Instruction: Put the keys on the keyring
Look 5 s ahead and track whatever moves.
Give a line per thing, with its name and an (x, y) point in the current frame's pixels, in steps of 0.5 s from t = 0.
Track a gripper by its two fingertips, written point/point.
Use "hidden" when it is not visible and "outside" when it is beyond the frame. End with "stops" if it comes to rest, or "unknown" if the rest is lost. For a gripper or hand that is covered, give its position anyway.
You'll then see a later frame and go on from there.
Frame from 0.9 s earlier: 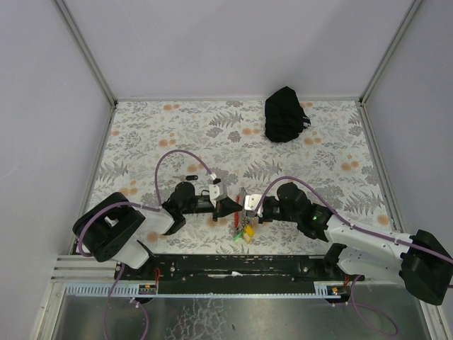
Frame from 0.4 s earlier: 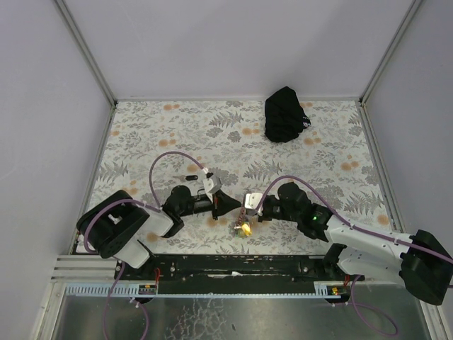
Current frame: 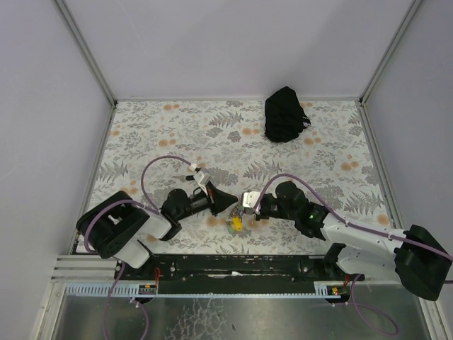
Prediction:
metal keyring with red handle: (239, 208) (237, 206) (239, 201) (240, 202) (241, 201) (238, 200) (236, 199) (233, 199) (231, 200) stops
key with yellow tag: (237, 222) (238, 220) (243, 227) (244, 228) (244, 227) (241, 225) (237, 222) (242, 220) (245, 220) stops
key with green tag: (232, 226) (232, 224) (236, 230) (237, 233) (236, 232) (235, 231) (233, 229) (233, 226) (238, 227) (243, 227) (245, 227)
robot's left gripper: (237, 197)/(237, 197) (237, 193)/(237, 194) (231, 194)/(232, 195) (233, 199)/(236, 205) (237, 201)/(239, 208) (240, 205)/(240, 206) (235, 201)/(235, 201) (232, 195)/(232, 195) (231, 196)/(231, 197) (233, 200)/(233, 200) (234, 202)/(234, 202)
robot's right gripper: (243, 204)/(243, 204) (239, 206)/(239, 206) (241, 202)/(241, 202) (243, 203)/(243, 203) (243, 205)/(243, 205) (242, 205)/(242, 205) (243, 204)/(243, 204) (242, 203)/(242, 203) (244, 195)/(246, 191) (239, 203)/(240, 199) (238, 205)/(238, 203)

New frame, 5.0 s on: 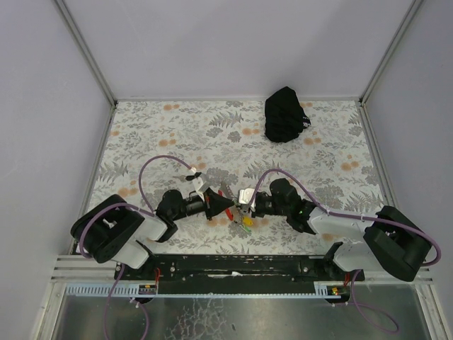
metal keyring with red handle: (229, 202) (229, 200) (236, 200) (238, 200) (239, 202) (238, 204) (238, 202) (236, 201) (235, 199) (239, 196) (251, 188)
key with yellow tag: (247, 220) (246, 219) (242, 221) (243, 222) (243, 223) (243, 225) (241, 221) (240, 221) (245, 217) (249, 215) (266, 206)
key with green tag: (245, 227) (243, 226) (239, 229) (239, 229) (240, 230) (239, 229) (236, 224) (232, 225) (232, 222) (236, 221) (248, 214)
robot's left gripper: (234, 201)/(234, 202) (233, 199)/(233, 199) (229, 194)/(231, 198) (236, 195)/(238, 202) (240, 201)/(240, 204) (240, 201)/(240, 202) (235, 196)/(236, 196) (234, 194)/(234, 194) (228, 186)/(232, 189) (207, 173)/(221, 181) (183, 174)/(204, 176)
robot's right gripper: (237, 205)/(238, 203) (237, 203)/(237, 203) (242, 200)/(242, 200) (244, 202)/(244, 202) (244, 203)/(244, 203) (245, 203)/(245, 203) (243, 201)/(243, 201) (241, 198)/(241, 198) (249, 199)/(249, 199) (255, 194)/(255, 194) (267, 188)/(278, 181)

